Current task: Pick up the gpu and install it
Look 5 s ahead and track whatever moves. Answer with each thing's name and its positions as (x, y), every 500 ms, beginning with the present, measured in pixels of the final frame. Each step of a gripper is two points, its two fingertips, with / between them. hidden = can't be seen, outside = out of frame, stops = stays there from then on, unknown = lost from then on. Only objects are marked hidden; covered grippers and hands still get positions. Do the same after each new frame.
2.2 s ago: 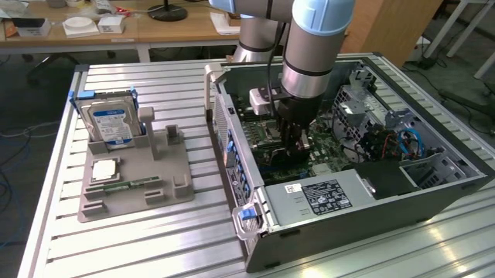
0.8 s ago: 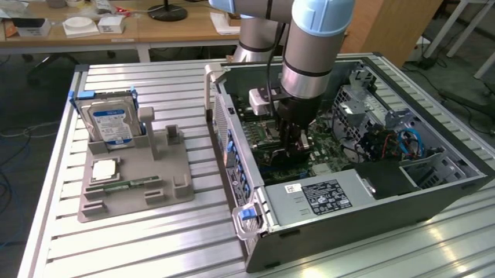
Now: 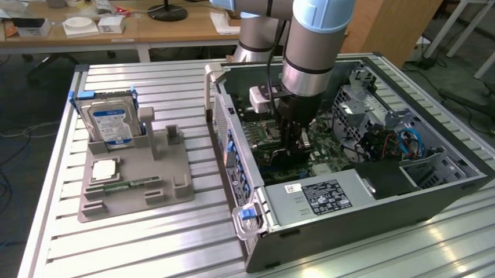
gripper: (284, 149)/(288, 157) (284, 147)/(288, 156) (285, 145)/(289, 153) (286, 142)/(290, 150) (286, 142)/(290, 150) (288, 145)/(289, 146) (288, 146)/(288, 146) (288, 146)/(288, 146) (288, 146)/(288, 146) (284, 146)/(284, 146) (280, 147)/(280, 147)

